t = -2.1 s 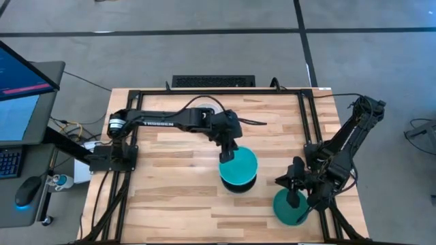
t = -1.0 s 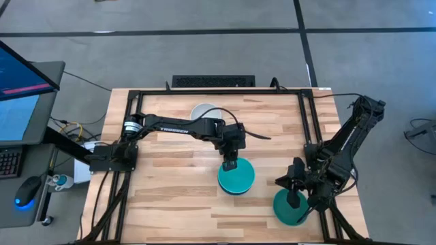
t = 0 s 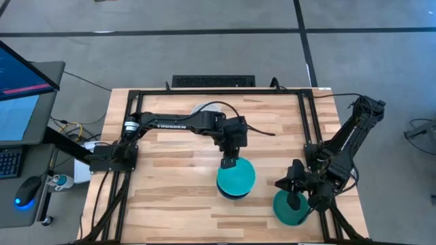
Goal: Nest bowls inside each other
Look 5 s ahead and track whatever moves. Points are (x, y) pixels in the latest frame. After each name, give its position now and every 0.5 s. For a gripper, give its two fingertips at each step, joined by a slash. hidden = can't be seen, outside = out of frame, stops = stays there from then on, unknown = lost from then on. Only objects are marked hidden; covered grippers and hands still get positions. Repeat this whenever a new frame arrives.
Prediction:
turquoise bowl: (236, 176) (234, 179) (231, 181) stops
robot's left gripper: (238, 158)/(238, 159) (232, 161)/(232, 162) (235, 161)/(235, 166) (236, 157)/(236, 162) (223, 136)/(224, 141) (219, 133)/(219, 138) (206, 135)/(207, 139) (212, 128)/(213, 132) (212, 128)/(213, 133) (213, 125)/(213, 129) (212, 130)/(212, 130)
robot's right gripper: (275, 186)/(276, 183) (275, 186)/(276, 184) (275, 187)/(275, 185) (275, 188)/(275, 185) (274, 188)/(275, 185) (264, 166)/(265, 164) (259, 154)/(260, 152) stops

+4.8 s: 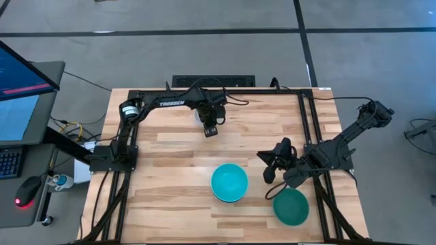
white bowl: (209, 114) (211, 118) (219, 133) (223, 154) (225, 168) (227, 178) stops
robot's left gripper: (213, 127)/(213, 127) (213, 135)/(213, 135) (218, 146)/(218, 146) (223, 170)/(223, 170) (225, 184)/(225, 184) (226, 194)/(226, 194) (225, 194)/(225, 194) (227, 190)/(227, 194) (233, 177)/(233, 182) (238, 152)/(238, 158) (243, 156)/(243, 161)
robot's right gripper: (257, 154)/(258, 152) (262, 161)/(263, 159) (265, 166)/(266, 164) (265, 166)/(266, 164) (266, 167)/(267, 164) (267, 168)/(268, 166) (267, 169)/(268, 166) (266, 170)/(267, 167) (270, 183)/(270, 181) (290, 194)/(290, 192) (295, 189)/(295, 186)

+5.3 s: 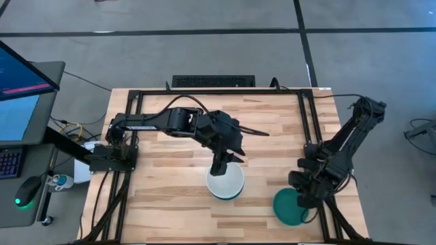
green bowl: (291, 207) (290, 214) (290, 215) (290, 215) (290, 215) (289, 219) stops
robot's right gripper: (294, 188)/(294, 185) (294, 195)/(294, 193) (293, 196)/(293, 194) (292, 198)/(292, 196) (291, 198)/(291, 196) (289, 200)/(290, 198) (289, 203)/(289, 201) (292, 208)/(292, 205) (290, 208)/(290, 205) (289, 205)/(289, 202) (288, 206)/(288, 200)

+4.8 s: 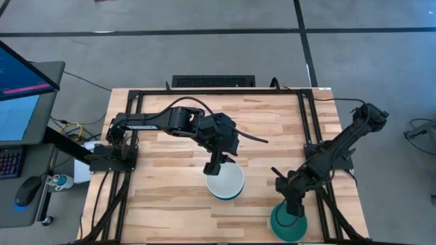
white bowl: (225, 179) (225, 179) (225, 179) (225, 179) (225, 179) (225, 179) (226, 180) (227, 182) (228, 185) stops
green bowl: (288, 222) (289, 220) (287, 218) (277, 211) (263, 192) (242, 171) (231, 173) (229, 179) (228, 184) stops
robot's left gripper: (236, 157)/(234, 162) (236, 157)/(234, 162) (235, 157)/(233, 163) (227, 152)/(225, 158) (216, 145)/(215, 149) (203, 138)/(203, 142) (196, 137)/(195, 140) (186, 128)/(185, 132) stops
robot's right gripper: (289, 206)/(289, 201) (286, 205)/(287, 197) (283, 205)/(283, 200) (280, 199)/(280, 199) (268, 178)/(268, 178) (247, 156)/(247, 156) (235, 159)/(235, 159) (234, 162)/(234, 162) (232, 170)/(233, 169) (232, 171)/(232, 168) (226, 171)/(227, 168)

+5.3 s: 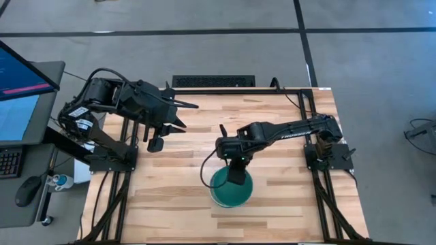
robot's left gripper: (186, 128)/(185, 132) (186, 128)/(185, 132) (185, 127)/(184, 130) (184, 126)/(184, 130) (188, 129)/(187, 133) (188, 126)/(187, 129) (192, 125)/(192, 127) (177, 127)/(177, 128) (170, 133)/(170, 134) (174, 140)/(174, 142) (176, 144)/(176, 146)
robot's right gripper: (234, 170)/(235, 167) (231, 173)/(233, 167) (239, 173)/(241, 164) (238, 159)/(240, 150) (236, 146)/(238, 136) (252, 151)/(252, 140) (271, 147)/(269, 138) (261, 145)/(262, 136) (255, 149)/(255, 140) (254, 153)/(253, 145) (257, 154)/(256, 146)

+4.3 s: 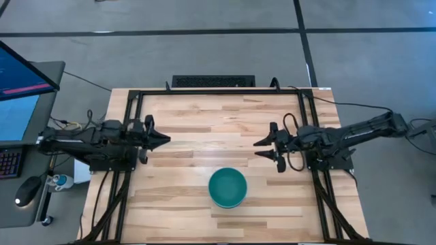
robot's left gripper: (171, 138)/(171, 139) (176, 144)/(176, 145) (176, 145)/(176, 146) (177, 142)/(177, 144) (177, 140)/(177, 141) (177, 145)/(177, 146) (176, 147)/(176, 148) (174, 143)/(174, 144) (170, 139)/(170, 141) stops
robot's right gripper: (255, 153)/(253, 145) (256, 153)/(255, 145) (260, 155)/(258, 147) (261, 155)/(259, 147) (259, 149)/(259, 143) (259, 151)/(259, 144) (259, 151)/(259, 144) (264, 149)/(263, 143) (270, 147)/(269, 140) (277, 143)/(275, 136) (278, 143)/(275, 136)

